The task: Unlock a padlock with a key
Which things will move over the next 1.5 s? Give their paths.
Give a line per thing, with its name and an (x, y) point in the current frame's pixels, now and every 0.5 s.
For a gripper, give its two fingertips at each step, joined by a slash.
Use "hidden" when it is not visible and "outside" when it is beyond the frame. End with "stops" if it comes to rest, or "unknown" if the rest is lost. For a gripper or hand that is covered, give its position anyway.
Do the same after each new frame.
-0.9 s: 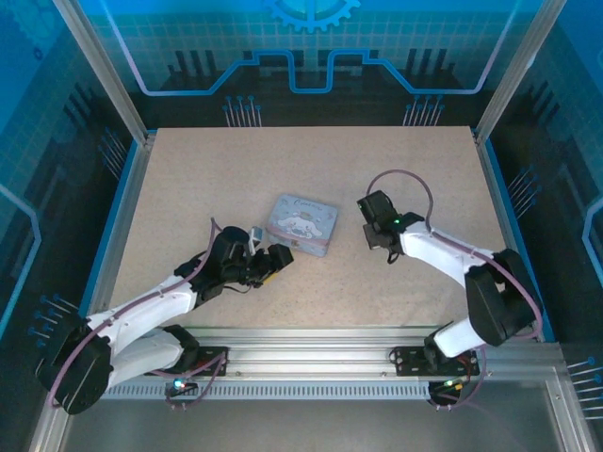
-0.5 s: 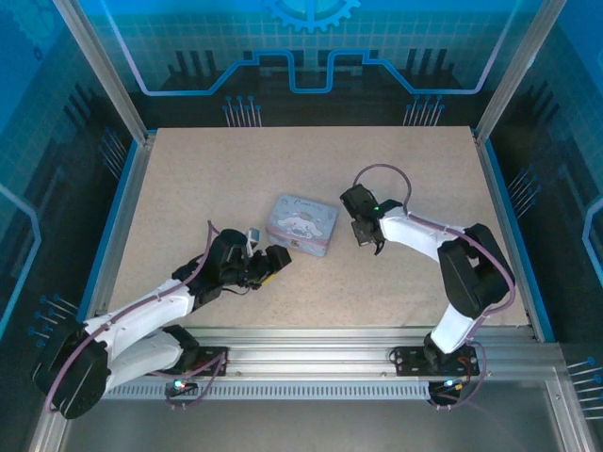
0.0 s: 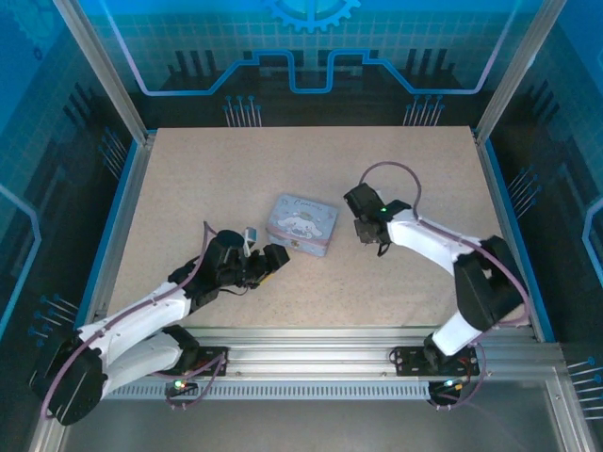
robot's left gripper: (271, 265)/(288, 253) (245, 247)/(271, 233) (190, 215)/(226, 209) (184, 218)/(217, 214)
robot's right gripper: (373, 228)/(386, 226) (381, 217)/(418, 218) (406, 219)/(441, 223) (412, 216)/(445, 222)

